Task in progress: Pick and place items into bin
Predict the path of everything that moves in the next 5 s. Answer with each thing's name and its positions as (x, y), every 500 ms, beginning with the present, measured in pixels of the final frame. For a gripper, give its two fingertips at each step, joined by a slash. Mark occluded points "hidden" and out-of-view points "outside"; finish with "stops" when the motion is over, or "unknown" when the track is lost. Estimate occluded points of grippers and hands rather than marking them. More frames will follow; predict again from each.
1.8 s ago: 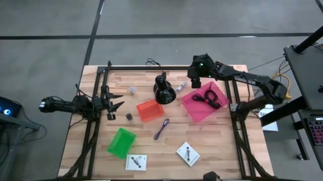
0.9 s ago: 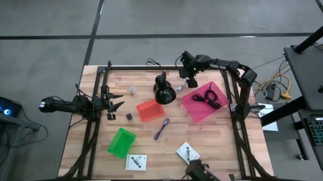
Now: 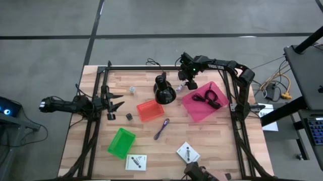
white coiled cable: (181, 87) (181, 87) (181, 87) (180, 85) (180, 81) (182, 76) (189, 79) (198, 84) (203, 90) (207, 97) (210, 103)
robot's right gripper: (184, 85)/(182, 80) (184, 86)/(182, 81) (184, 86)/(182, 81) (183, 84)/(182, 82) (185, 82)/(185, 82) (186, 76)/(186, 76) (195, 77)/(195, 76) (205, 87)/(205, 86) (214, 97)/(214, 97) (217, 103)/(217, 103) (217, 104)/(217, 103)

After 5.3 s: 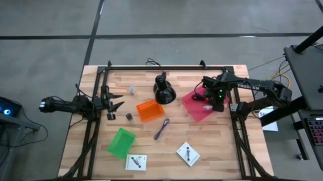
robot's right gripper: (217, 104)/(217, 102) (206, 100)/(206, 98) (199, 97)/(200, 96) (192, 106)/(191, 104) (187, 120)/(186, 118) (179, 131)/(177, 128) (171, 134)/(167, 128) (168, 128)/(164, 123) (166, 128)/(163, 124) (167, 124)/(164, 120) (165, 131)/(161, 127)

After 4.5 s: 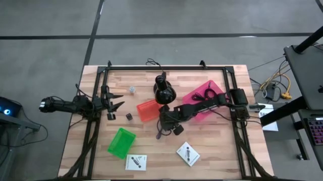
purple coiled cable: (163, 128) (163, 128) (163, 128) (163, 128) (165, 127) (170, 125) (179, 121) (190, 115) (199, 107) (207, 103) (207, 104)
robot's right gripper: (167, 125)/(164, 120) (164, 130)/(161, 127) (164, 129)/(160, 126) (164, 127)/(161, 125) (167, 126)/(167, 125) (171, 125)/(171, 124) (180, 121)/(180, 120) (194, 114)/(194, 113) (203, 108)/(203, 107) (211, 103)/(212, 103) (212, 104)/(212, 103)

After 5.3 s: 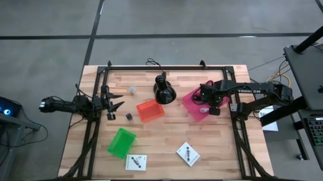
robot's left gripper: (123, 96)/(124, 101) (123, 96)/(124, 101) (123, 96)/(124, 101) (123, 96)/(124, 101) (123, 96)/(124, 101) (123, 96)/(124, 101) (124, 97)/(125, 102) (129, 97)/(131, 104) (135, 97)/(136, 105) (136, 103)/(138, 109) (127, 109)/(131, 115)
robot's right gripper: (212, 104)/(212, 103) (208, 104)/(209, 102) (188, 100)/(188, 98) (192, 95)/(192, 93) (200, 102)/(200, 100) (204, 100)/(205, 99) (204, 100)/(204, 98) (204, 92)/(205, 91) stops

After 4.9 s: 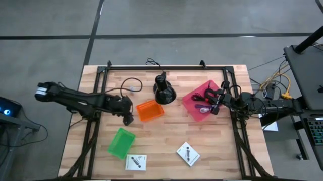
robot's left gripper: (130, 109)/(133, 115) (126, 112)/(130, 117) (128, 112)/(132, 118) (128, 113)/(131, 119) (128, 113)/(130, 120) (129, 114)/(130, 118) (129, 114)/(130, 118) (133, 114)/(134, 118) (130, 127)/(131, 131) (123, 137)/(124, 141) (119, 138)/(121, 141)

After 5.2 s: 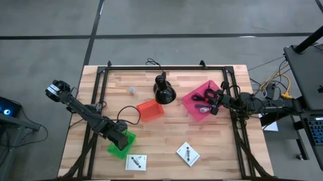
robot's left gripper: (120, 138)/(122, 142) (121, 138)/(124, 142) (122, 138)/(124, 142) (123, 136)/(127, 142) (135, 119)/(136, 126) (133, 87)/(137, 93) (129, 74)/(133, 80) (134, 72)/(136, 79) (135, 83)/(136, 90) (134, 85)/(134, 91) (134, 86)/(134, 92)

